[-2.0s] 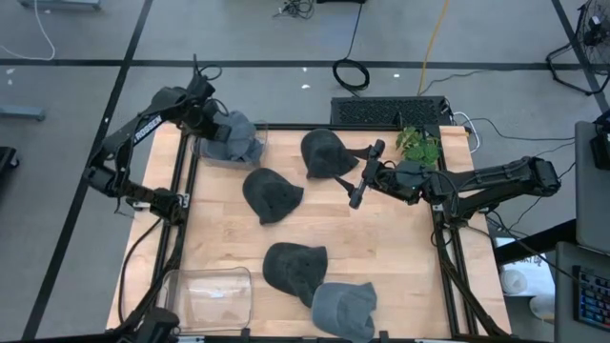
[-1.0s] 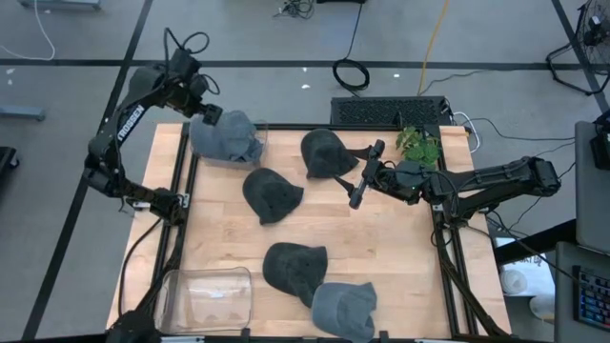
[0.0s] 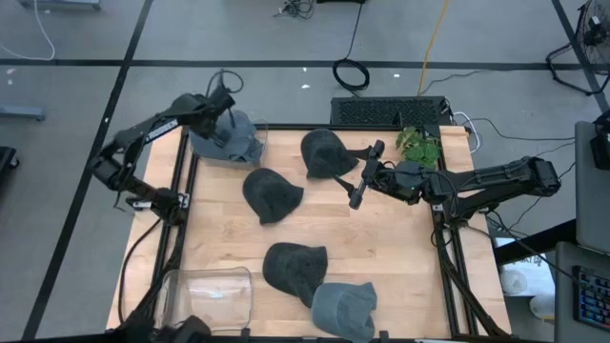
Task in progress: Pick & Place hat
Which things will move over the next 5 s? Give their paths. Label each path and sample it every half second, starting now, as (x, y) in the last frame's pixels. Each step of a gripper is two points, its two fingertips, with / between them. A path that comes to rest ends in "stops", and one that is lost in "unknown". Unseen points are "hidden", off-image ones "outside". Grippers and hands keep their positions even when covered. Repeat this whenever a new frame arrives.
blue-gray cap: (226, 137) (241, 140) stops
blue-gray cap: (344, 311) (344, 311) (344, 311) (344, 311) (344, 311) (344, 311) (344, 311) (344, 311) (343, 307) (341, 243) (322, 174)
robot's left gripper: (203, 130)/(203, 130) (218, 144)/(218, 144) (220, 130)/(220, 130) (244, 145)/(244, 145) (244, 128)/(245, 129) (238, 111)/(239, 112) (237, 107)/(238, 108) (237, 107)/(238, 108) (237, 107)/(238, 108) (239, 100)/(240, 101) (243, 97)/(245, 97)
robot's right gripper: (331, 173)/(342, 151) (331, 173)/(342, 151) (331, 172)/(342, 149) (331, 172)/(342, 150) (330, 174)/(340, 152) (347, 256)/(344, 229) (366, 320)/(361, 295) (365, 319)/(360, 298) (352, 302)/(350, 293) (350, 234)/(350, 234) (327, 154)/(327, 154)

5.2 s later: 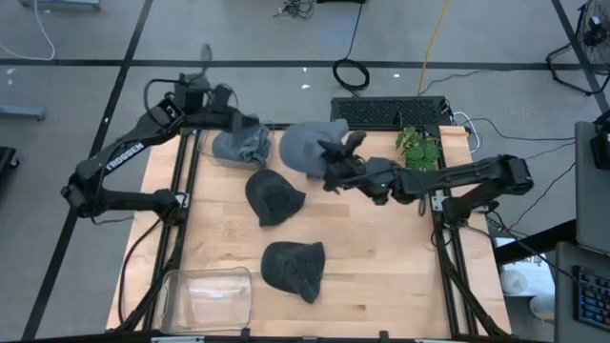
blue-gray cap: (313, 148) (306, 144) (313, 137) (310, 139) (300, 147) (309, 148) (298, 144) (292, 133) (285, 123) (267, 107) (229, 119)
robot's left gripper: (259, 121)/(259, 121) (263, 136)/(263, 137) (275, 137)/(279, 144) (279, 133)/(283, 141) (270, 124)/(273, 132) (251, 108)/(255, 115) (263, 129)/(266, 134) (277, 136)/(279, 144) (276, 148)/(276, 149) (245, 123)/(245, 123) (209, 131)/(210, 132)
robot's right gripper: (318, 141)/(318, 141) (312, 136)/(312, 136) (313, 132)/(313, 132) (316, 130)/(316, 130) (315, 135)/(315, 135) (314, 138)/(314, 138) (310, 132)/(310, 132) (309, 133)/(309, 133) (310, 132)/(310, 132) (313, 139)/(323, 127) (312, 142)/(325, 128)

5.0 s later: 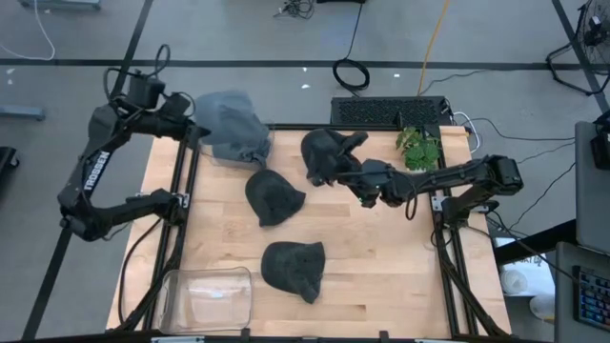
blue-gray cap: (229, 119) (211, 126) (218, 128) (226, 131) (234, 126) (241, 124) (235, 128) (221, 116) (225, 121) (228, 126) (228, 137)
robot's left gripper: (209, 131)/(210, 132) (193, 133)/(193, 133) (217, 138)/(218, 138) (213, 136)/(213, 136) (219, 134)/(219, 134) (220, 126)/(220, 126) (212, 135)/(212, 136) (195, 123)/(195, 123) (194, 112)/(194, 112) (203, 121)/(203, 121) (206, 144)/(207, 145)

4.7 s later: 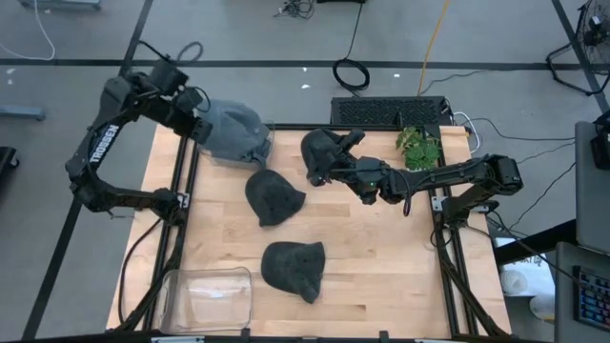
blue-gray cap: (230, 128) (231, 137) (238, 135) (240, 139) (240, 139) (240, 139) (240, 139) (240, 139) (241, 134) stops
robot's left gripper: (208, 133)/(208, 134) (216, 139)/(216, 140) (220, 140)/(221, 140) (222, 144)/(223, 144) (201, 120)/(214, 128) (205, 145)/(210, 148) (210, 179)/(210, 179) (225, 170)/(225, 170) (228, 156)/(228, 156) (233, 149)/(233, 149) (224, 154)/(224, 154)

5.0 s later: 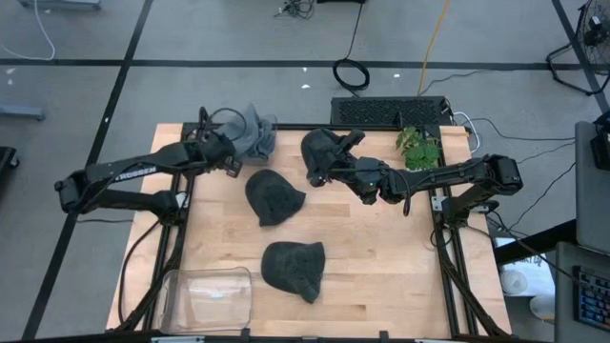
robot's left gripper: (224, 154)/(224, 154) (212, 134)/(212, 134) (239, 142)/(239, 142) (243, 135)/(244, 136) (244, 136)/(244, 137) (237, 173)/(237, 174) (234, 178)/(234, 179) stops
robot's right gripper: (310, 144)/(322, 129) (309, 145)/(321, 130) (309, 145)/(321, 130) (309, 145)/(321, 131) (310, 148)/(321, 133) (313, 203)/(313, 186) (322, 181)/(327, 167) (326, 173)/(334, 162) (333, 170)/(342, 160) (333, 175)/(337, 169) (330, 167)/(331, 167)

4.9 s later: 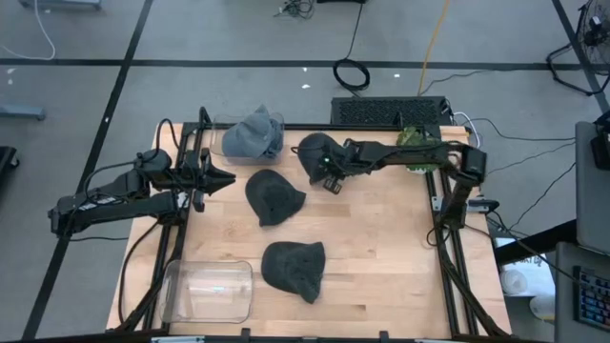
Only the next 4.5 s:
black cap: (324, 158) (317, 185) (304, 168) (299, 157) (295, 156) (286, 161) (271, 178) (252, 215) (233, 253) (205, 287)
robot's left gripper: (237, 177)/(236, 180) (235, 167)/(235, 171) (259, 170)/(258, 173) (268, 170)/(267, 177) (274, 168)/(271, 176) (267, 182)/(267, 183) (237, 195)/(237, 195) (217, 238)/(216, 238) (199, 274)/(199, 274) (181, 315)/(181, 315)
robot's right gripper: (332, 168)/(333, 168) (325, 173)/(325, 173) (310, 161)/(310, 161) (310, 147)/(310, 147) (306, 147)/(306, 147) (305, 148)/(306, 147) (318, 155)/(322, 149) (325, 149)/(331, 143) (330, 144)/(335, 139) (327, 148)/(331, 142)

